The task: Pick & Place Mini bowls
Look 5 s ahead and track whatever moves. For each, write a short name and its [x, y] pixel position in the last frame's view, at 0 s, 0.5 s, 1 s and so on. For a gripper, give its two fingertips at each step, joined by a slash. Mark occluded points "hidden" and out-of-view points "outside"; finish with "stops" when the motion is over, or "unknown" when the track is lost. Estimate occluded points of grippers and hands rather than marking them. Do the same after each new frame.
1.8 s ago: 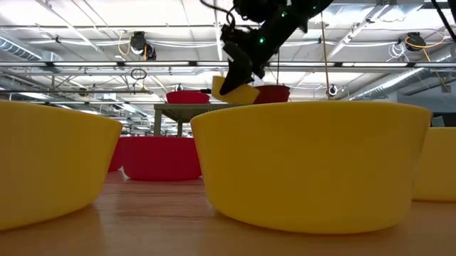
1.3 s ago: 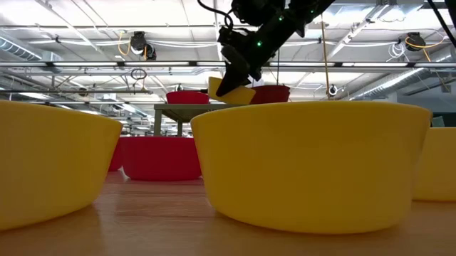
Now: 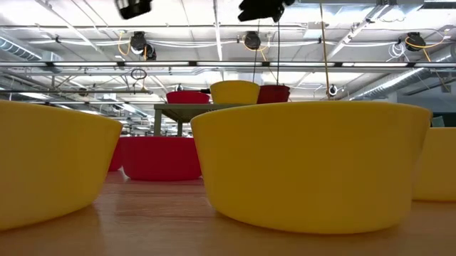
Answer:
red mini bowl: [95, 154] [95, 154] [95, 154] [95, 154] [95, 154] [95, 154] [96, 154] [98, 154] [101, 146] [119, 96] [158, 30]
robot's left gripper: [154, 4]/outside [108, 87]/[106, 82] [111, 118]/[111, 117] [116, 126]/[118, 125] [122, 133]/[123, 132] [123, 141]/[124, 142] [120, 151]/[121, 152] [113, 155]/[114, 156] [108, 157]/[108, 157] [128, 76]/[128, 76] [167, 19]/[168, 19]
robot's right gripper: [245, 6]/[243, 15] outside outside outside outside outside outside outside outside outside outside/[276, 1]

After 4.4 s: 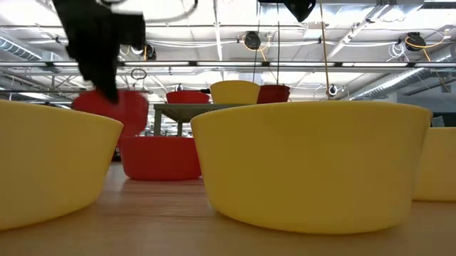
red mini bowl: [110, 114] [155, 23] [172, 57] [183, 79] [184, 80] [185, 83] stops
robot's left gripper: [118, 105]/[118, 105] [162, 9]/[162, 9] [188, 58]/[188, 58] [192, 74]/[192, 74] [195, 71]/[196, 71] [199, 60]/[204, 59] [209, 28]/[209, 18] outside outside stops
robot's right gripper: outside outside/[271, 1] outside/[276, 3] [282, 4]/[278, 17] [282, 4]/[278, 17] [282, 4]/[278, 18] [306, 12]/[296, 29] [315, 88]/[299, 90] [302, 130]/[288, 125] [294, 138]/[286, 135] [290, 126]/[289, 126]

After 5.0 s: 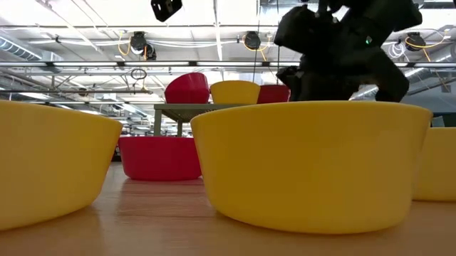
red mini bowl: hidden [267, 26] [272, 27] [274, 38] [273, 56] [272, 73] [271, 77] [270, 78] [271, 80] [273, 87] [273, 87]
robot's left gripper: outside outside outside outside outside outside outside outside outside outside [178, 11]/outside
robot's right gripper: [290, 126]/[289, 126] [276, 28]/[276, 28] outside [272, 37]/[272, 37] [268, 55]/[268, 55] [265, 66]/[265, 66] [263, 66]/[263, 66] [265, 68]/[265, 68] [264, 68]/[265, 68] [260, 64]/[262, 63] [257, 21]/[260, 25]

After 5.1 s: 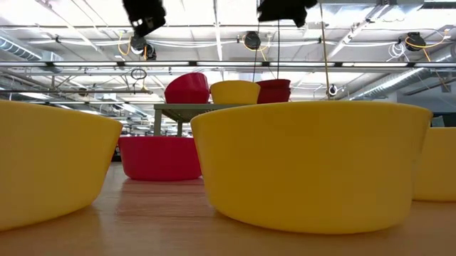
red mini bowl: [162, 159] [162, 159] [162, 159] [162, 159] [177, 111] [183, 39] [175, 37] [183, 81] [183, 85] stops
robot's left gripper: [168, 17]/outside [139, 59]/[119, 45] [141, 114]/[121, 108] [152, 160]/[134, 165] [159, 140]/[158, 140] outside [181, 25]/[181, 25] [192, 71]/[192, 71] [191, 74]/[191, 75] [191, 73]/[193, 73] [189, 48]/[194, 47]
robot's right gripper: [260, 7]/[260, 14] outside outside/[295, 1] outside/[291, 5] stops

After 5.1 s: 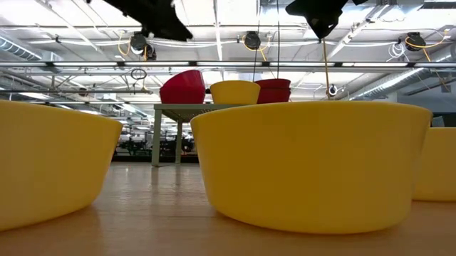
yellow mini bowl: [443, 164] [443, 164] [443, 164] [443, 164] [392, 131] [297, 62] [257, 38] [248, 51] [246, 58] [243, 66] [241, 72]
robot's left gripper: [187, 38]/[191, 37] [181, 17]/[178, 3] outside outside outside outside outside outside [177, 3]/outside stops
robot's right gripper: outside/[293, 7] outside/[348, 9] [438, 78]/[406, 98] outside/[439, 146] outside/[455, 150] [286, 27]/[286, 27] [250, 27]/[250, 27] [237, 42]/[237, 42] [235, 55]/[235, 55] stops

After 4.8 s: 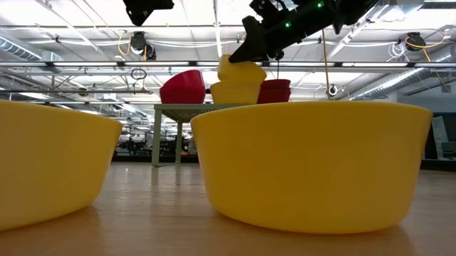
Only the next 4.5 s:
yellow mini bowl: [242, 70] [239, 73] [236, 85] [234, 90] stops
yellow mini bowl: [21, 164] [21, 164] [21, 164] [21, 164] [21, 164] [21, 164] [43, 152] [144, 71] [203, 35] [223, 33]
robot's left gripper: [176, 6]/outside [176, 5]/outside [169, 1]/outside outside outside outside outside [109, 38]/[109, 37] [203, 7]/[203, 7] [226, 27]/[226, 27]
robot's right gripper: [235, 57]/[236, 57] [235, 58]/[237, 58] [235, 40]/[239, 41] outside outside outside outside outside outside outside/[306, 9]

